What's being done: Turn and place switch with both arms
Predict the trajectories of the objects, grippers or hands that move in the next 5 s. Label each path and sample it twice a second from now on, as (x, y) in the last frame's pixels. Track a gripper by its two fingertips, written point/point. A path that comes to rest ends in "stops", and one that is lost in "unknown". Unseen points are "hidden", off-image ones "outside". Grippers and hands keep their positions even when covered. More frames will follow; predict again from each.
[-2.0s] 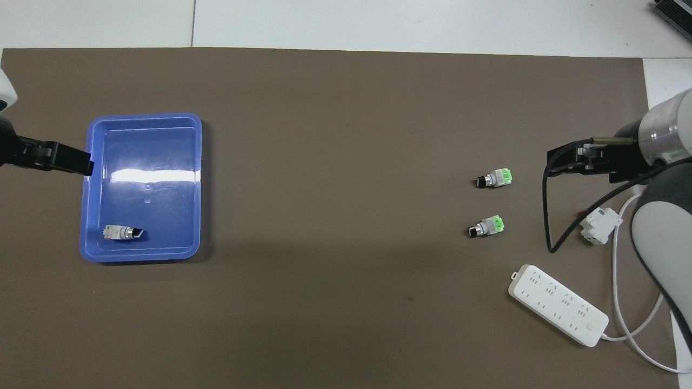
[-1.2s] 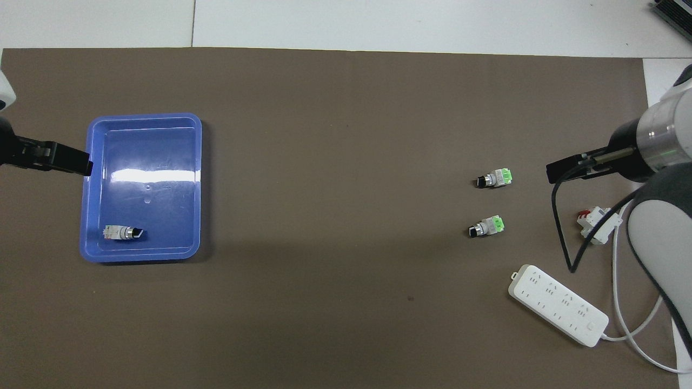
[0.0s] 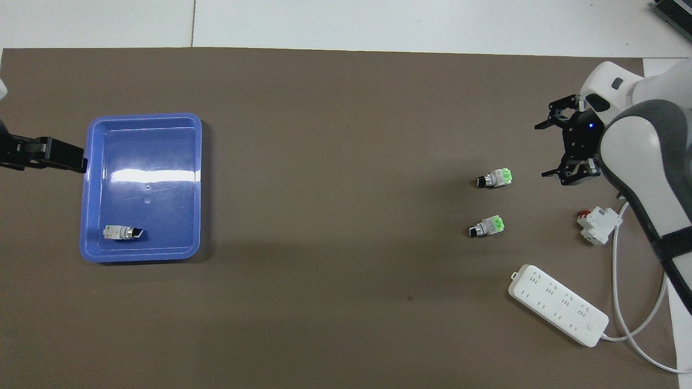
grey switch with green end and black knob: (494, 178) (494, 178) (494, 178) (494, 178) (494, 178) (494, 187) (473, 183) (421, 181) (360, 176) (314, 180) (302, 182)
robot's left gripper: (81, 164)/(22, 162) (78, 161)/(20, 160) (78, 161)/(20, 160) (79, 162)/(22, 161) (82, 165)/(25, 164) (90, 173)/(34, 171) (104, 188)/(48, 185) (141, 204)/(89, 205) (185, 198)/(147, 210) (245, 170)/(214, 181) (262, 172)/(240, 168)
robot's right gripper: (538, 129)/(545, 173) (510, 140)/(522, 179) (502, 155)/(515, 192) (497, 161)/(509, 197) (497, 166)/(507, 201) (495, 179)/(500, 197) (477, 175)/(482, 192) (420, 171)/(426, 191) (361, 165)/(364, 187) (315, 169)/(317, 193) (306, 172)/(307, 196)

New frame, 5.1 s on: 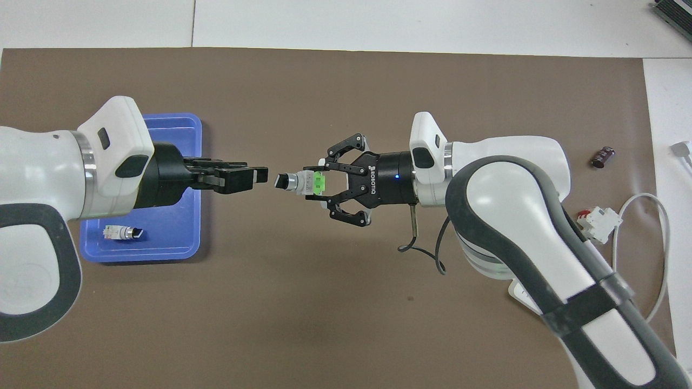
grey switch with green end and black knob: (301, 183) (301, 183) (302, 183) (302, 183) (303, 183) (303, 181) (304, 180) (307, 182) (307, 185) (299, 185) (287, 183)
robot's left gripper: (266, 172)/(246, 167) (282, 183)/(265, 173) (287, 184)/(277, 178) (284, 183)/(280, 180) (285, 183)/(280, 181) (286, 179)/(281, 181) (288, 177)/(285, 181) (292, 177)/(290, 183) (292, 180)/(290, 187) (291, 181)/(289, 187) (274, 177)/(272, 184)
robot's right gripper: (305, 172)/(306, 196) (304, 172)/(304, 197) (306, 170)/(306, 195) (307, 171)/(307, 196) (307, 171)/(307, 196) (307, 170)/(307, 195) (308, 169)/(308, 194) (311, 171)/(311, 196) (309, 174)/(309, 199) (308, 175)/(308, 200) (312, 157)/(309, 211)

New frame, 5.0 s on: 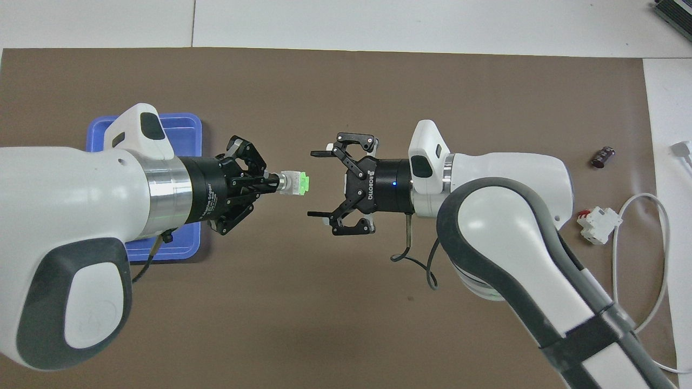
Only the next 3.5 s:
grey switch with green end and black knob: (287, 183) (194, 179) (144, 196) (152, 220) (157, 225) stops
robot's left gripper: (274, 177)/(272, 184) (180, 174)/(177, 179) (126, 192)/(122, 195) (141, 214)/(136, 216) (141, 209)/(117, 214) (116, 191)/(79, 196) (90, 196)/(36, 198) (98, 181)/(32, 181)
robot's right gripper: (312, 157)/(309, 211) (339, 139)/(334, 193) (411, 101)/(405, 156) (488, 83)/(471, 137) (541, 78)/(499, 117) (594, 97)/(541, 116) (616, 163)/(560, 167) (623, 175)/(566, 171)

